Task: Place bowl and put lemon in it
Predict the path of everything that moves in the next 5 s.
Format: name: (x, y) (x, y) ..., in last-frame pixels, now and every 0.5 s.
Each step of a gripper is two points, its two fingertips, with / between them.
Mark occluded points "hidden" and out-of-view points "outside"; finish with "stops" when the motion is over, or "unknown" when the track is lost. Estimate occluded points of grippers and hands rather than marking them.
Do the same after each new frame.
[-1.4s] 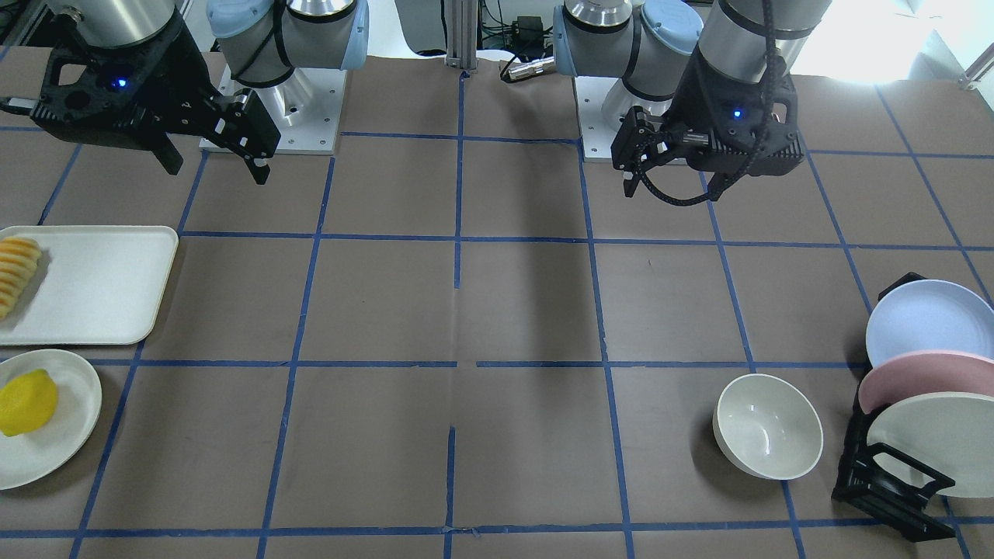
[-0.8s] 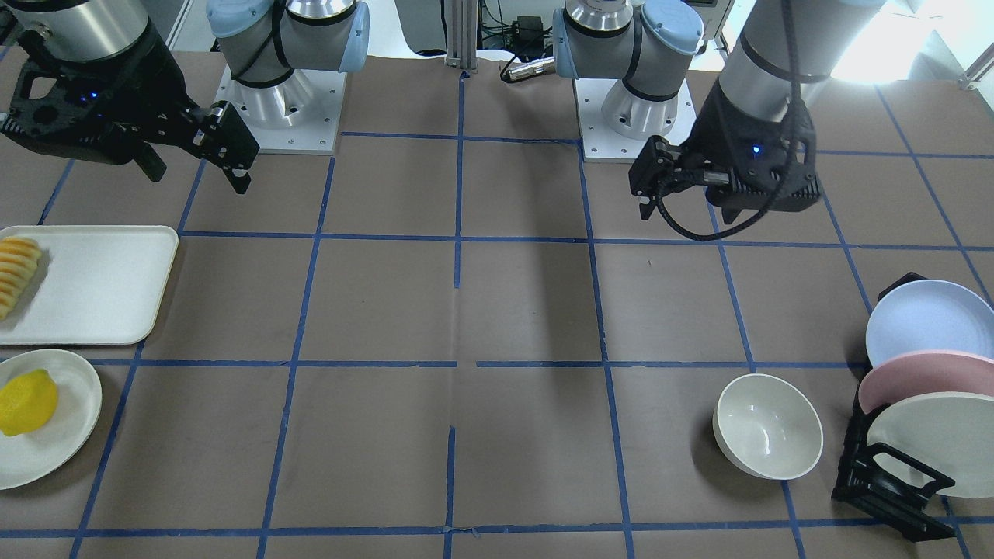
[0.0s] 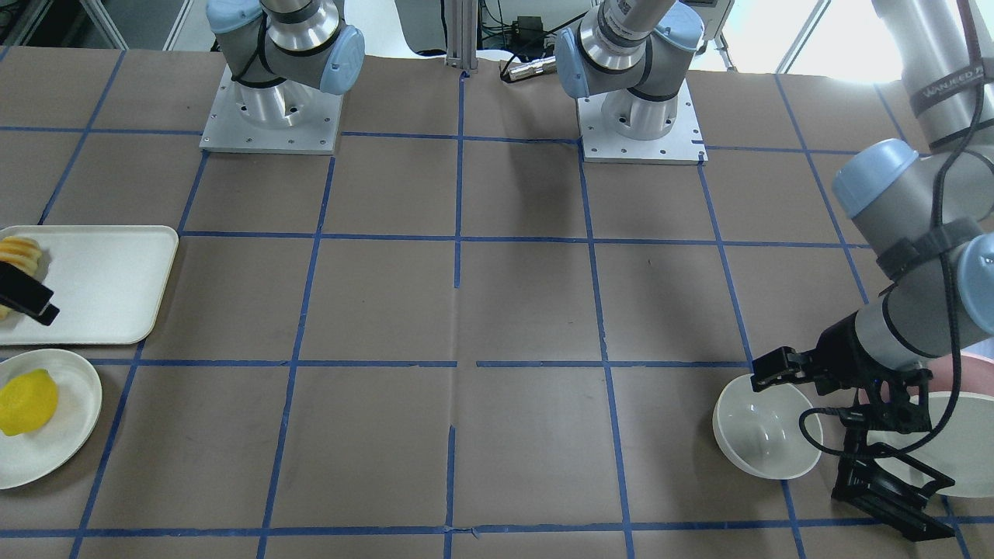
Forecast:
white bowl: (767, 427) (767, 427) (767, 427) (767, 427) (759, 423) (696, 414) (622, 404) (507, 388) (464, 378) (457, 378) (453, 379)
yellow lemon: (26, 402) (26, 402) (26, 402) (26, 402) (26, 402) (28, 389) (30, 373) (61, 360) (130, 356) (222, 346) (306, 343)
robot's left gripper: (813, 389)/(754, 385) (820, 412)/(763, 411) (821, 417)/(765, 415) (811, 427)/(767, 425) (790, 427)/(789, 427) (781, 423)/(781, 423) (700, 413)/(700, 413) (549, 394)/(549, 394) (505, 384)/(505, 384) (498, 383)/(498, 383) (565, 363)/(516, 361)
robot's right gripper: (48, 316)/outside (6, 388)/outside (19, 398)/outside (41, 403)/outside (43, 406)/outside (32, 407)/outside (40, 381)/outside (89, 363)/(38, 358) (154, 353)/(103, 349) (254, 343)/(204, 342) (336, 333)/(287, 333)

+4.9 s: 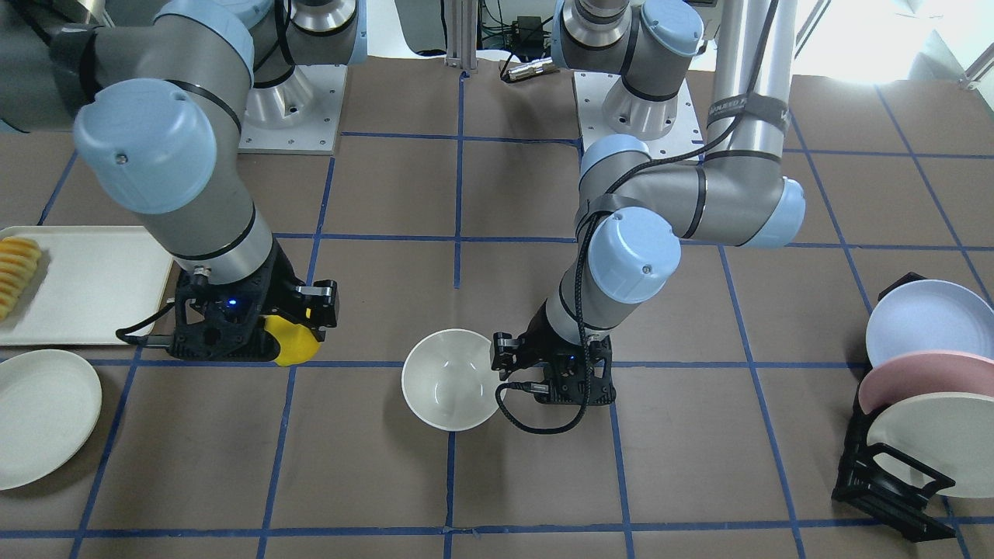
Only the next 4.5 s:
yellow lemon: (290, 339) (345, 355) (399, 372) (454, 389) stops
robot's left gripper: (540, 376)/(505, 374) (646, 315)/(578, 305) (710, 243)/(635, 233) (717, 228)/(642, 220) stops
robot's right gripper: (318, 334)/(268, 333) (393, 347)/(347, 347) (462, 375)/(421, 374) (472, 386)/(432, 384) (475, 385)/(417, 384) (433, 357)/(365, 356) (309, 283)/(230, 277) (260, 226)/(178, 217) (226, 188)/(146, 176) (244, 177)/(164, 168)

